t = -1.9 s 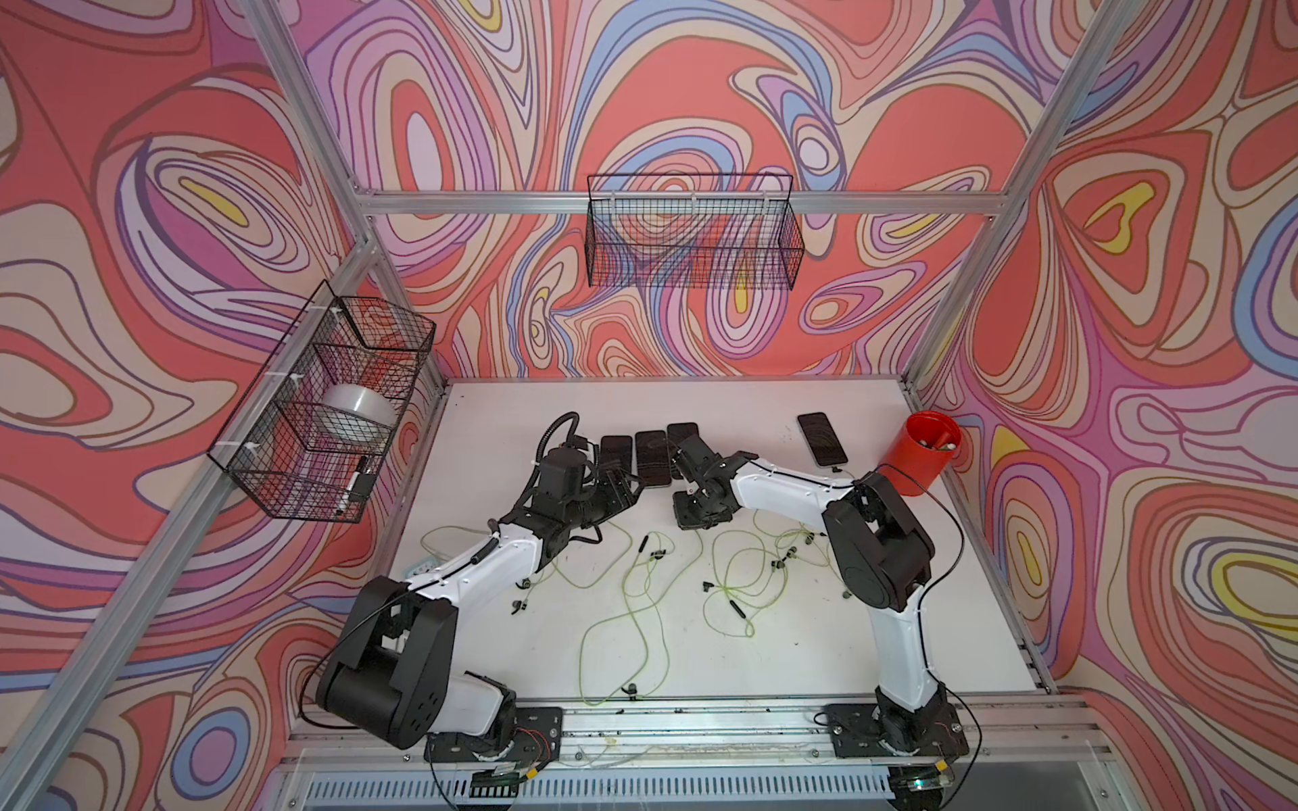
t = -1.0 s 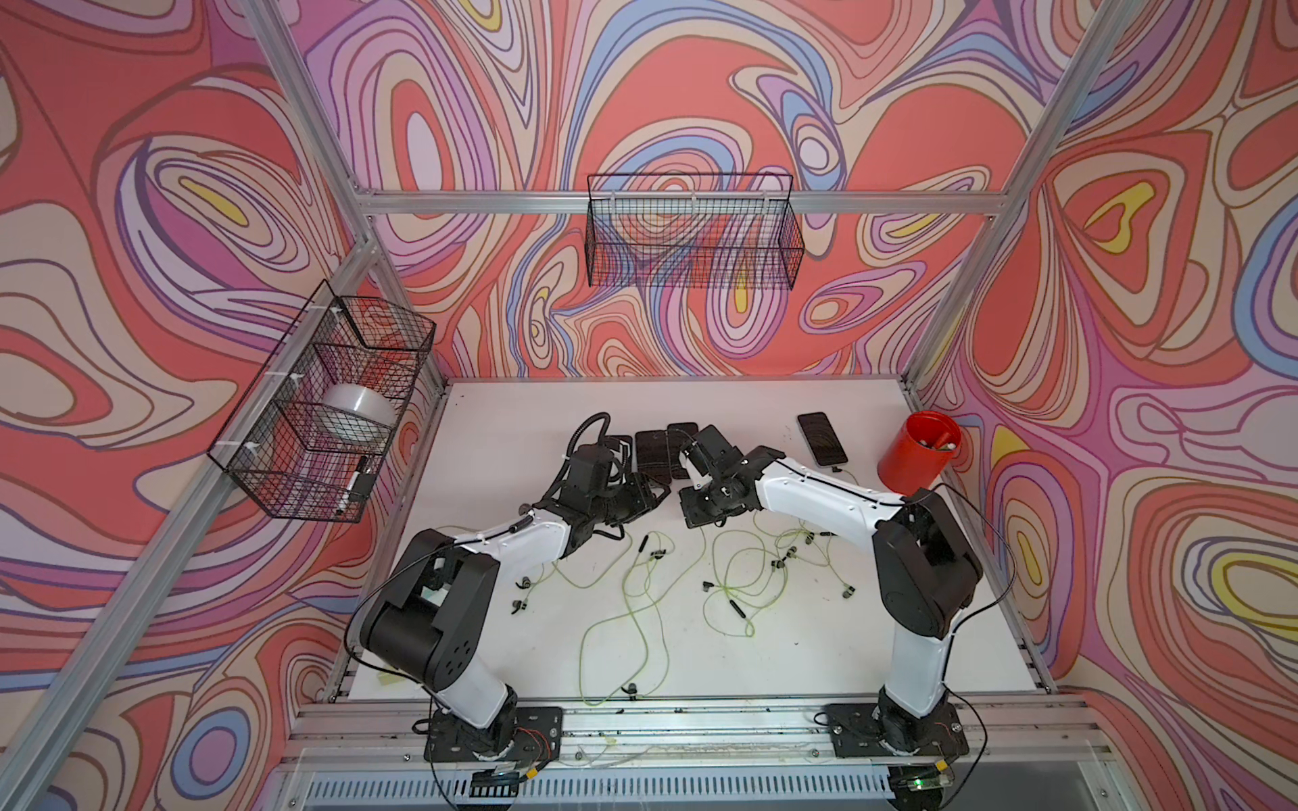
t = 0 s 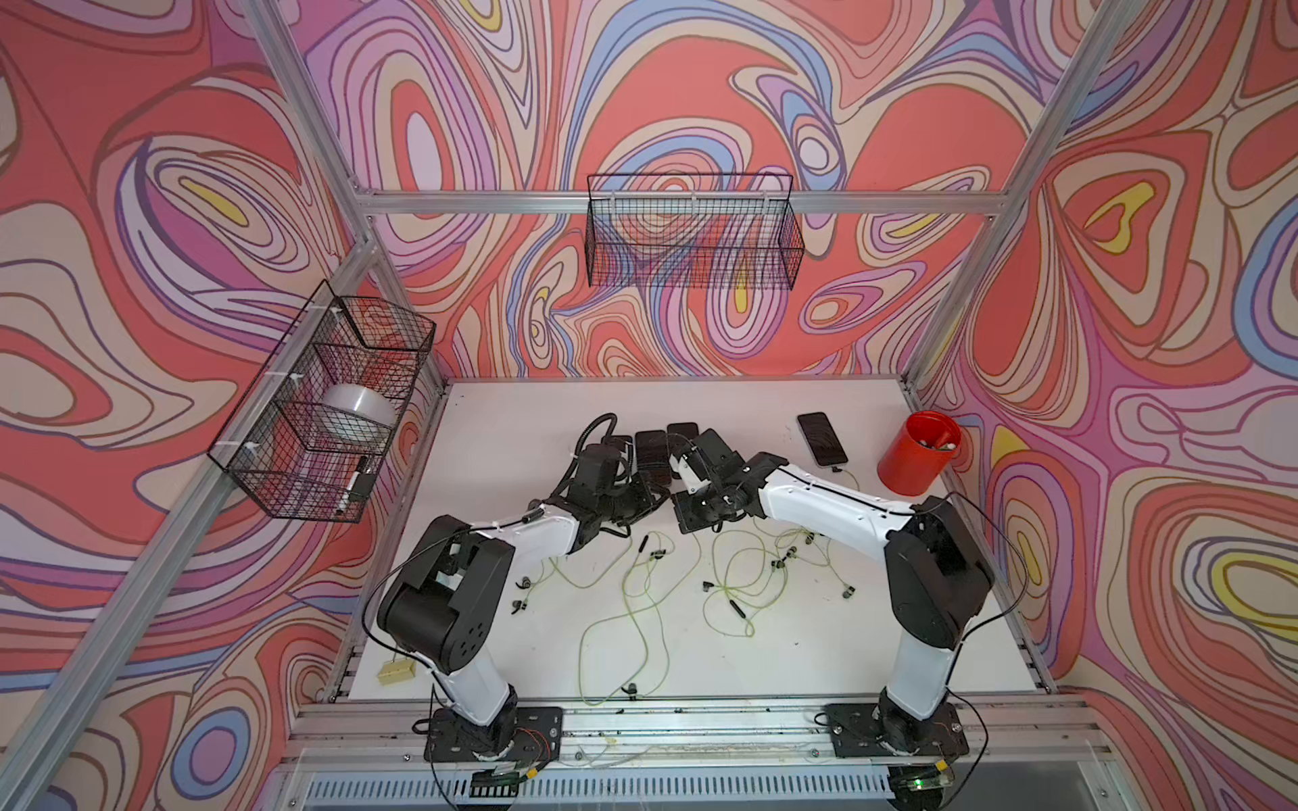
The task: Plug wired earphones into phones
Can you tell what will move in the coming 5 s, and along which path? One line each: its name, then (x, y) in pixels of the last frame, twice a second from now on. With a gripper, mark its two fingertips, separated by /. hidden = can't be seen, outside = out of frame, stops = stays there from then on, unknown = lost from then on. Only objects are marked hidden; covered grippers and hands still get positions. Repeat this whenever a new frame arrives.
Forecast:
robot's left gripper: (668, 494)/(670, 493) (669, 493)/(669, 493) (681, 485)/(681, 485) (698, 479)/(698, 479) (703, 474)/(703, 474) (703, 471)/(703, 471) (702, 467)/(702, 467) (688, 479)/(691, 476) (696, 480)/(715, 474) (701, 504)/(718, 502) (710, 503)/(720, 502)
robot's right gripper: (681, 518)/(681, 518) (680, 518)/(691, 515) (704, 483)/(727, 486) (708, 479)/(718, 484) (704, 469)/(709, 473) (713, 470)/(718, 474) (710, 469)/(713, 474) (722, 481)/(730, 484) (732, 508)/(745, 511) (753, 508)/(767, 511) (754, 511)/(766, 514)

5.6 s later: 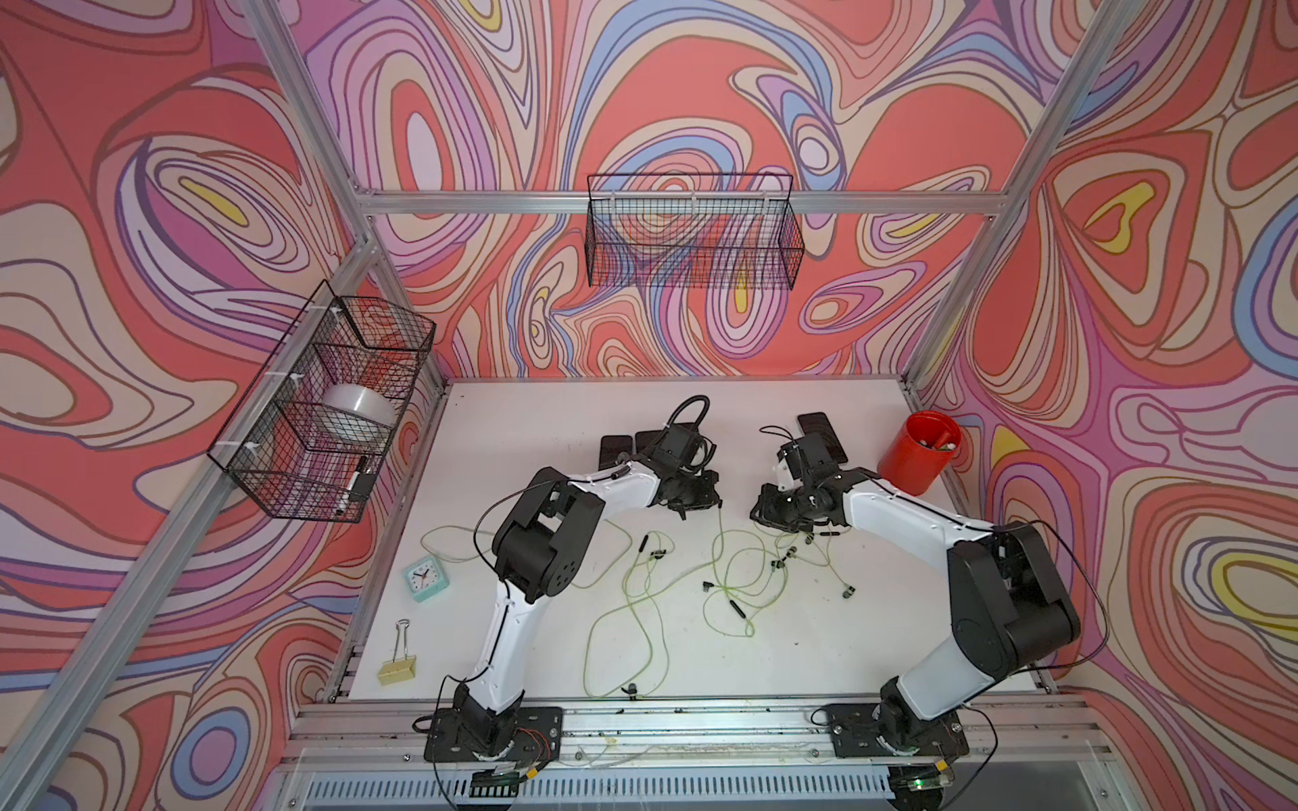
robot's left gripper: (719, 500)/(719, 500) (706, 497)/(706, 497) (719, 470)/(719, 470) (722, 468)/(722, 468) (721, 469)/(721, 469) (710, 481)/(713, 478) (716, 489)/(734, 484) (715, 503)/(728, 501) (723, 500)/(729, 499) (727, 503)/(727, 503) (720, 475)/(720, 475)
robot's right gripper: (752, 515)/(763, 519) (742, 489)/(750, 495) (728, 476)/(731, 481) (725, 468)/(727, 473) (725, 461)/(726, 464) (734, 474)/(739, 479) (748, 500)/(756, 504) (753, 503)/(760, 507) (753, 506)/(760, 510) (754, 501)/(760, 505) (740, 483)/(744, 490)

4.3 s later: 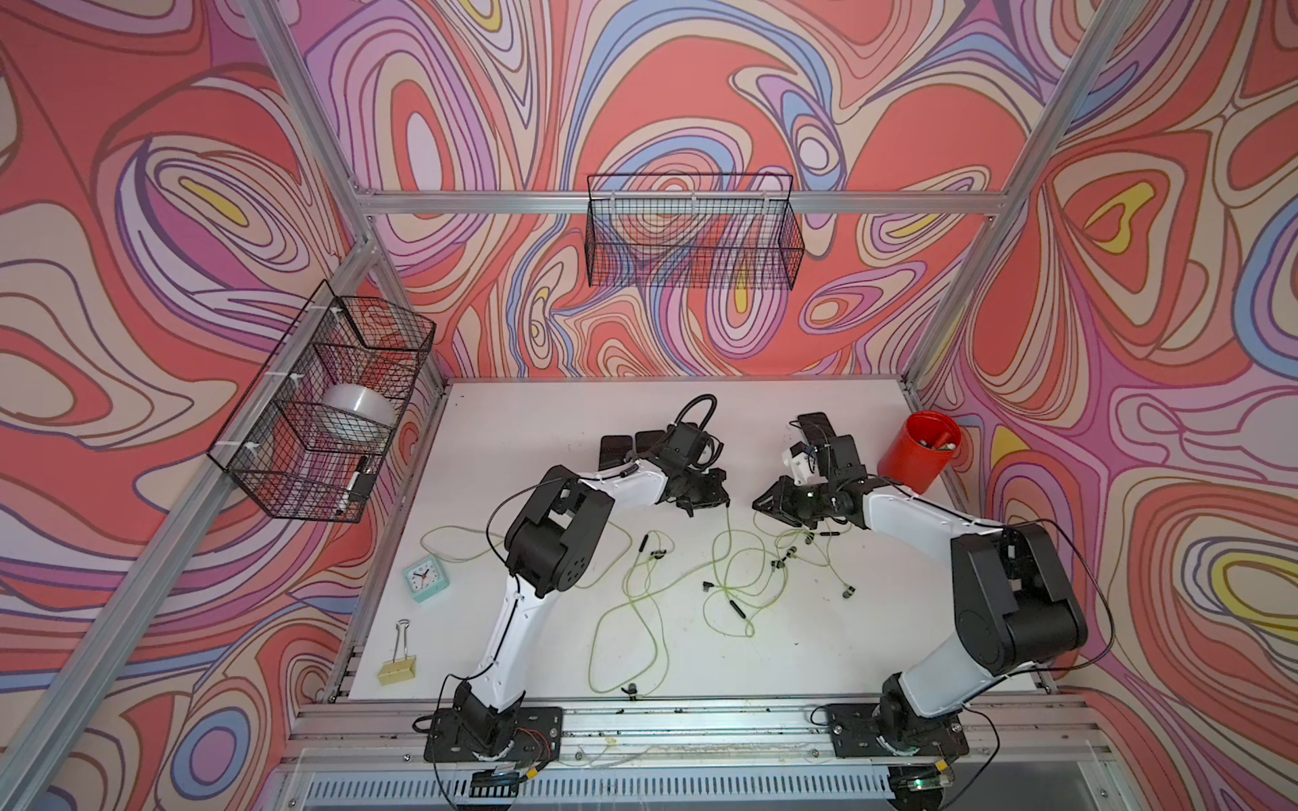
robot's left gripper: (727, 499)/(728, 499) (716, 493)/(716, 493) (726, 466)/(726, 466) (729, 467)/(729, 467) (728, 469)/(728, 469) (730, 469)/(730, 469) (732, 468)/(732, 467) (732, 465)/(732, 465) (731, 466)/(732, 465) (690, 434)/(719, 425) (663, 451)/(704, 448)
robot's right gripper: (754, 505)/(761, 509) (746, 490)/(750, 495) (737, 474)/(739, 479) (735, 463)/(736, 466) (733, 463)/(735, 469) (734, 466)/(736, 470) (735, 464)/(735, 467) (734, 464)/(735, 466) (734, 465)/(735, 466) (754, 473)/(755, 474) (761, 488)/(762, 489)

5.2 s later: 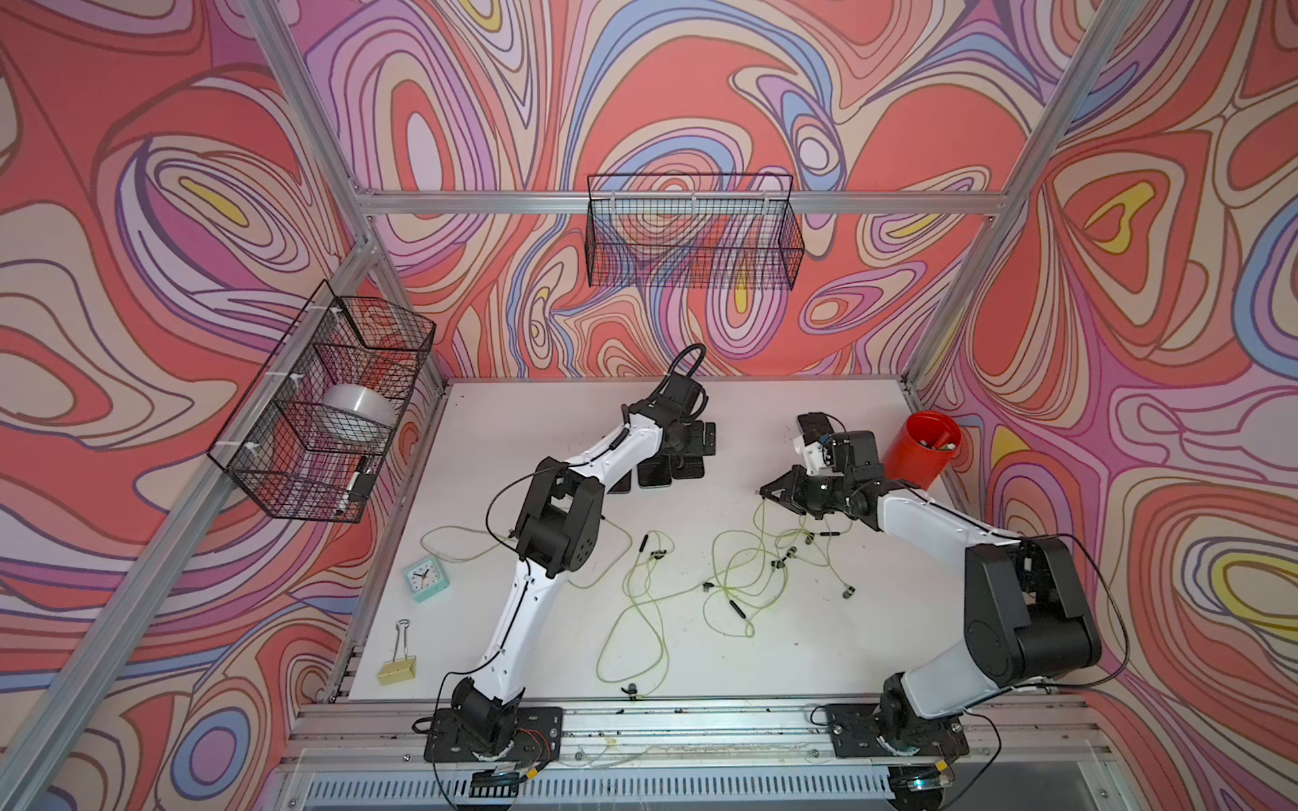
black smartphone: (685, 450) (685, 450) (688, 461) (690, 476) (693, 490) (742, 519) (791, 545) (791, 545) (785, 539) (776, 531) (765, 519)
robot's left gripper: (671, 445)/(712, 444) (670, 445)/(711, 447) (671, 449)/(706, 453) (677, 482)/(705, 490) (679, 486)/(713, 499) (681, 493)/(705, 501) (689, 475)/(701, 474) (716, 482)/(759, 496) (744, 483)/(782, 502) stops
robot's right gripper: (762, 491)/(763, 492) (764, 494)/(765, 495) (764, 496)/(765, 497) (766, 499)/(767, 500) (770, 500)/(772, 501) (775, 496)/(776, 497) (766, 499)/(768, 500) (813, 531)/(816, 532) (815, 565)/(818, 566) (789, 536)/(791, 537) (812, 530)/(814, 531)

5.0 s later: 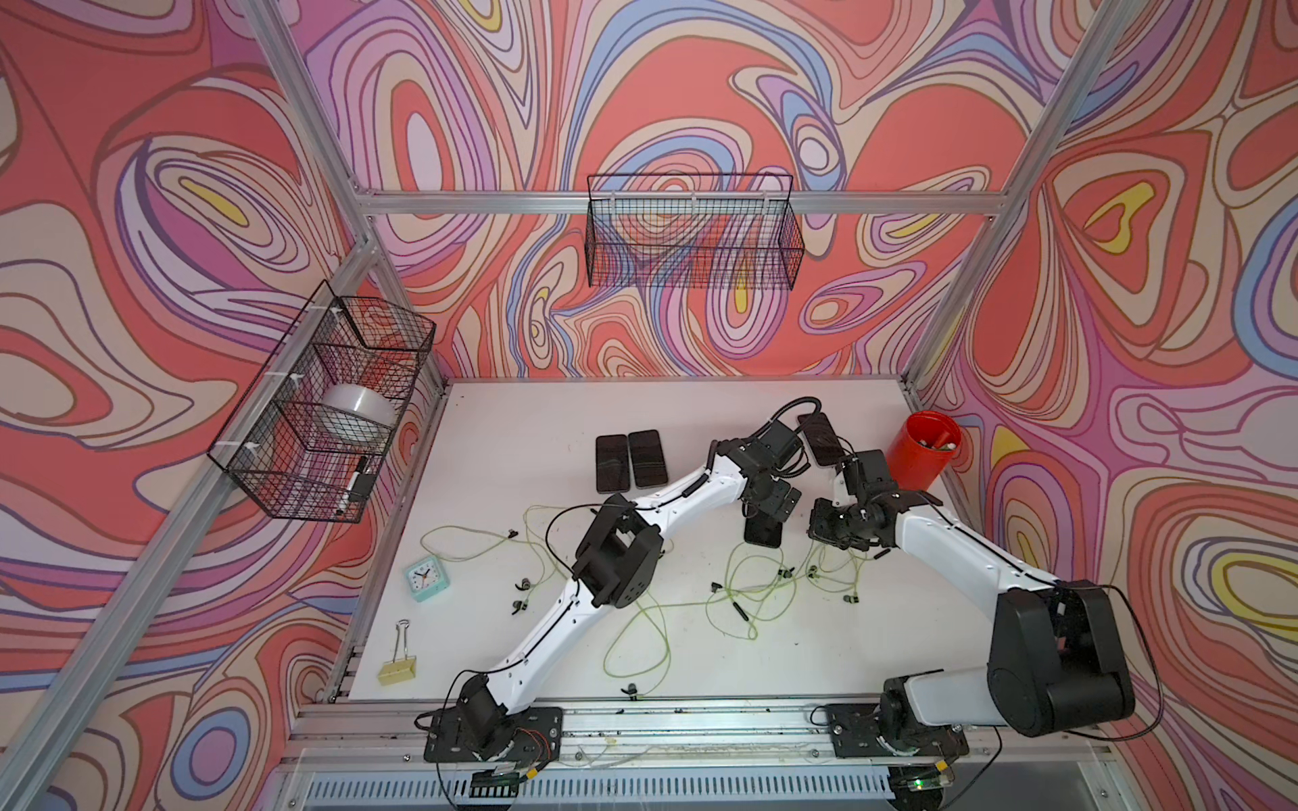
black smartphone: (765, 519) (765, 518) (751, 507) (715, 485) (717, 488) (711, 484) (702, 491) (699, 491) (696, 491) (679, 486) (668, 485)
robot's left gripper: (747, 485)/(787, 508) (748, 505)/(789, 529) (733, 501)/(760, 518) (696, 488)/(724, 505) (685, 493)/(722, 516) (688, 487)/(715, 504) (670, 501)/(706, 525) (678, 502)/(702, 517) (679, 498)/(713, 500) (670, 492)/(695, 468) (666, 505)/(675, 472)
robot's right gripper: (812, 530)/(815, 531) (816, 530)/(819, 531) (819, 526)/(822, 526) (820, 525)/(822, 526) (821, 526)/(823, 526) (826, 524)/(828, 524) (826, 523)/(828, 524) (823, 524)/(826, 524) (778, 513)/(780, 513) (726, 502)/(728, 502) (704, 500)/(706, 500)

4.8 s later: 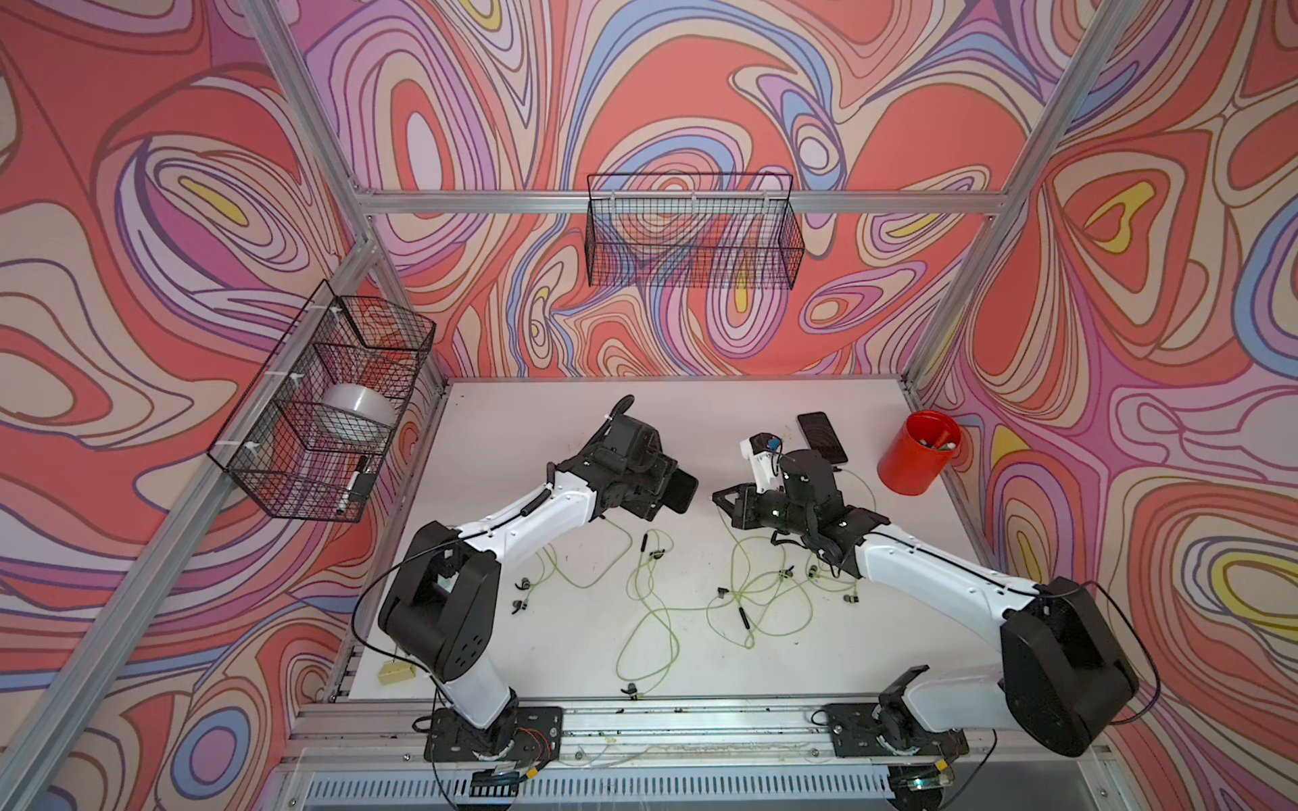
black smartphone: (667, 485) (669, 485) (669, 485) (669, 486) (669, 487) (667, 486) (667, 485) (669, 485) (669, 489) (689, 479) (713, 465)
robot's left gripper: (662, 501)/(676, 469) (670, 503)/(675, 469) (672, 502)/(677, 468) (673, 503)/(678, 469) (674, 504)/(677, 469) (672, 504)/(676, 469) (675, 502)/(676, 468) (677, 502)/(675, 467) (679, 505)/(678, 470) (686, 481)/(700, 451) (699, 464)/(730, 455)
robot's right gripper: (714, 497)/(716, 497) (705, 502)/(707, 501) (703, 498)/(705, 498) (702, 497)/(704, 497) (707, 489)/(708, 489) (703, 493)/(705, 493) (703, 487)/(705, 487) (703, 484)/(704, 484) (701, 488)/(703, 487) (731, 483)/(751, 483) (741, 509)/(761, 510)

